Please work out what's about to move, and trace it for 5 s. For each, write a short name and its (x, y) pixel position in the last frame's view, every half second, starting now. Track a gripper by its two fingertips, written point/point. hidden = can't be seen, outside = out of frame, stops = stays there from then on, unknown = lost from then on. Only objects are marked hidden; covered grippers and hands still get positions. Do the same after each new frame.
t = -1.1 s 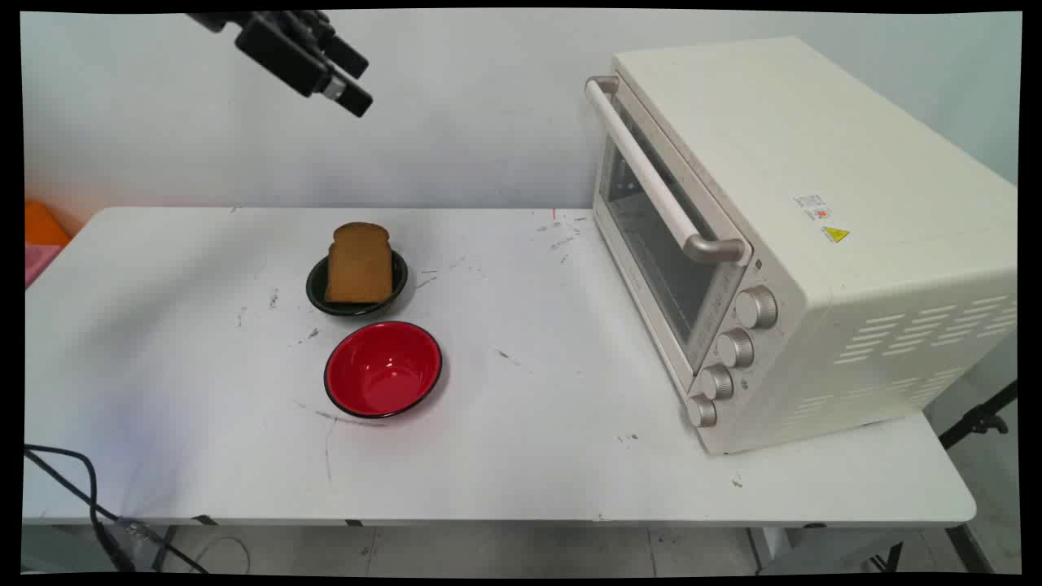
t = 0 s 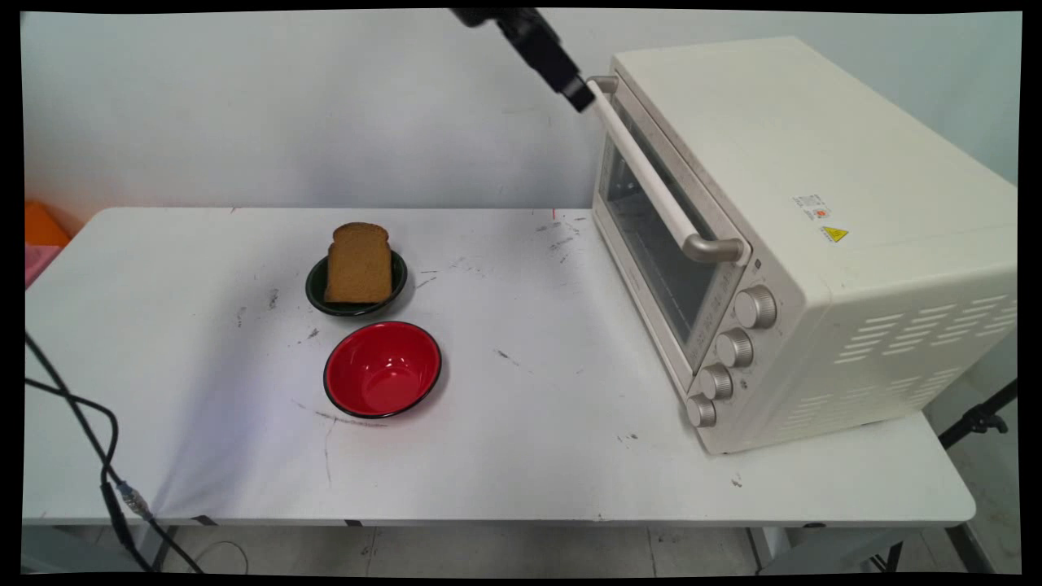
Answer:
toaster oven glass door with handle: (663, 225) (663, 225) (663, 225) (660, 225) (649, 228) (632, 233) (616, 240) (599, 249) (583, 259) (570, 269) (565, 275)
black robot gripper: (584, 107)/(588, 99) (635, 138)/(640, 130) (655, 150)/(660, 142) (655, 156)/(658, 148) (633, 170)/(636, 161) (600, 179)/(603, 170) (569, 191)/(572, 183) (543, 209)/(546, 201) (517, 227)/(520, 218) (495, 245)/(498, 237) (484, 257)/(487, 249)

